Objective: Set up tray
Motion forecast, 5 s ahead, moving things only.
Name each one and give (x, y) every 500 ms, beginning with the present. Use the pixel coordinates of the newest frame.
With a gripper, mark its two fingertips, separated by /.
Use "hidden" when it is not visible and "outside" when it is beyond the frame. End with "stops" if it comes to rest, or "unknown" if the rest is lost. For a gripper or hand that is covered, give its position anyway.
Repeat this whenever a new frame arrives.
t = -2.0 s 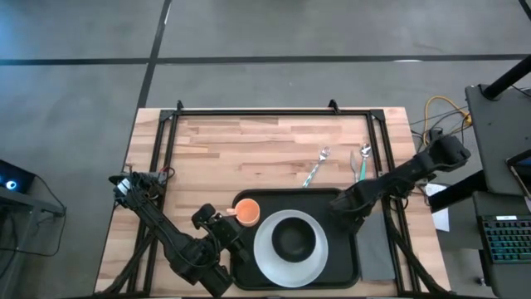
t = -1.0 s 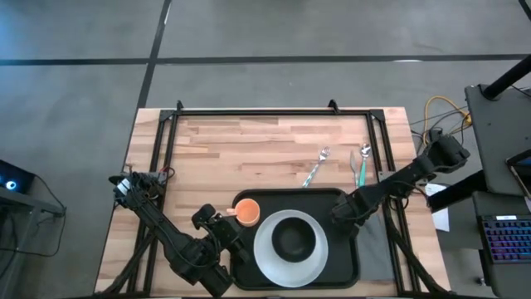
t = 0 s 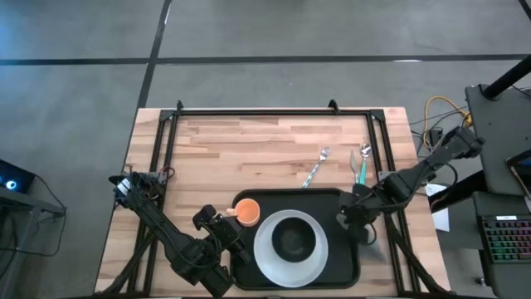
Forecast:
gray napkin: (363, 237) (358, 240) (354, 242) (350, 242) (347, 241) (344, 243) (343, 243) (341, 243) (324, 241) (321, 239) (320, 239)
black tray: (295, 239) (295, 239) (295, 239) (295, 239) (295, 239) (295, 239) (295, 239) (295, 239) (281, 240) stops
white plate: (290, 248) (290, 248) (290, 248) (290, 248) (290, 248) (290, 248) (290, 248) (290, 248) (278, 248) (273, 247) (270, 246)
black bowl: (294, 239) (294, 239) (294, 239) (294, 239) (294, 239) (294, 239) (294, 239) (294, 239) (279, 240) (275, 238) (272, 237)
orange mug: (246, 213) (246, 213) (246, 213) (246, 213) (246, 213) (246, 213) (246, 213) (246, 213) (233, 212) stops
robot's right gripper: (345, 221)/(345, 221) (339, 219)/(339, 219) (348, 228)/(348, 228) (334, 216)/(334, 215) (331, 210)/(331, 208) (329, 214)/(330, 204) (344, 237)/(342, 227) (343, 256)/(341, 246) (319, 253)/(319, 244) (308, 255)/(308, 246) (317, 254)/(316, 244)

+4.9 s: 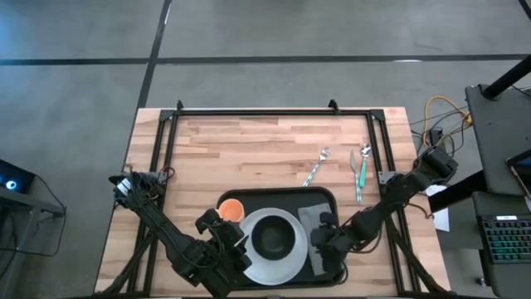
fork with patterned handle: (316, 167) (316, 167) (316, 167) (316, 167) (316, 167) (316, 167) (317, 166) (318, 165) (317, 175) (318, 215) (312, 239)
robot's right gripper: (316, 251)/(315, 242) (312, 259)/(312, 250) (311, 258)/(312, 249) (317, 242)/(317, 233) (310, 183)/(315, 177) (312, 167)/(320, 166) (311, 172)/(318, 171) (316, 168)/(319, 168) (313, 169)/(313, 169) (317, 215)/(317, 215) (311, 244)/(312, 244)

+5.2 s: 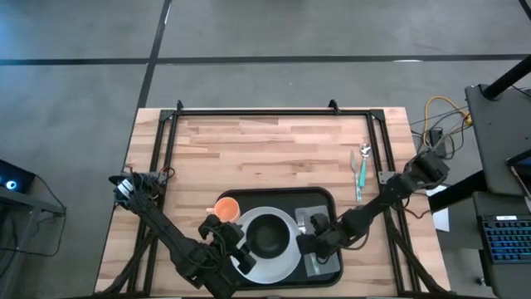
knife with patterned handle: (356, 176) (356, 176) (356, 176) (356, 176) (356, 176) (356, 176) (356, 176) (357, 176) (351, 177) (344, 178) (337, 178)
robot's right gripper: (307, 248)/(308, 248) (313, 241)/(314, 241) (312, 243)/(313, 243) (308, 247)/(312, 247) (306, 240)/(311, 239) (346, 190)/(351, 189) (353, 182)/(358, 182) (357, 188)/(363, 188) (355, 190)/(359, 189) (339, 195)/(341, 194) (340, 192)/(341, 191)

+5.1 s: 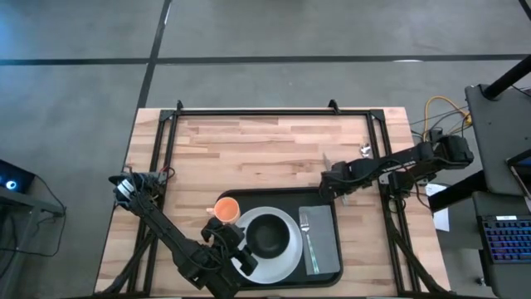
knife with patterned handle: (335, 179) (333, 187) (320, 228) (319, 232) (318, 237) stops
spoon with teal handle: (364, 164) (364, 164) (364, 164) (364, 164) (364, 164) (364, 164) (364, 164) (364, 164) (365, 164) (356, 162) (336, 161)
robot's right gripper: (338, 189)/(339, 189) (331, 203)/(332, 203) (321, 243)/(322, 242) (316, 254)/(317, 254) (321, 251)/(324, 251) (326, 234)/(330, 234) (347, 192)/(352, 193) (354, 173)/(358, 174) (363, 171)/(368, 171) (359, 171)/(362, 170) (330, 166)/(332, 166)

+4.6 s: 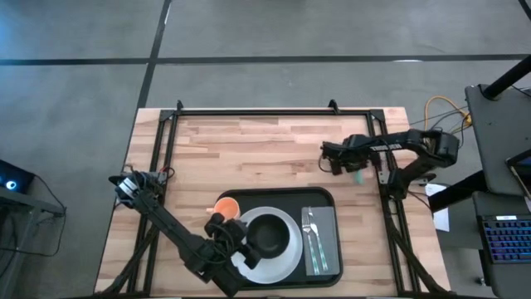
spoon with teal handle: (354, 162) (332, 160) (333, 160) (333, 174) (331, 205) (331, 230) (328, 234) (325, 239) stops
robot's left gripper: (248, 224)/(257, 232) (249, 223)/(258, 231) (250, 223)/(259, 232) (250, 223)/(259, 231) (250, 223)/(259, 231) (250, 224)/(259, 232) (249, 227)/(258, 235) (249, 227)/(258, 235) (249, 227)/(258, 235) (247, 230)/(255, 238) (259, 225)/(265, 237)
robot's right gripper: (352, 169)/(355, 168) (331, 167)/(333, 166) (331, 169)/(334, 168) (331, 175)/(333, 175) (332, 215)/(334, 215) (324, 238)/(326, 238) (325, 242)/(327, 242) (324, 245)/(326, 245) (320, 247)/(326, 246) (318, 230)/(322, 226) (303, 215)/(304, 209)

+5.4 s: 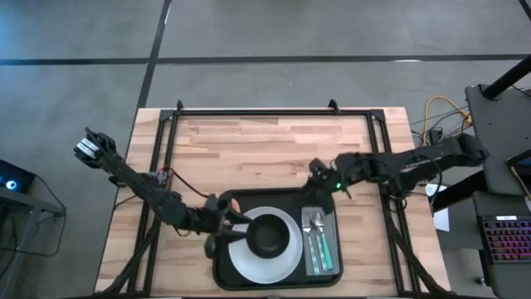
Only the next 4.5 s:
robot's left gripper: (253, 222)/(250, 234) (235, 178)/(234, 188) (217, 172)/(215, 181) (200, 172)/(195, 183) (199, 179)/(193, 189) (205, 173)/(201, 182) (206, 173)/(202, 182) (211, 176)/(208, 185) stops
robot's right gripper: (294, 202)/(293, 199) (313, 163)/(313, 159) (316, 143)/(316, 140) (312, 135)/(312, 132) (320, 126)/(319, 123) (327, 130)/(327, 127) (330, 141)/(330, 139) (330, 152)/(329, 150) (330, 156)/(330, 155) (343, 174)/(341, 171)

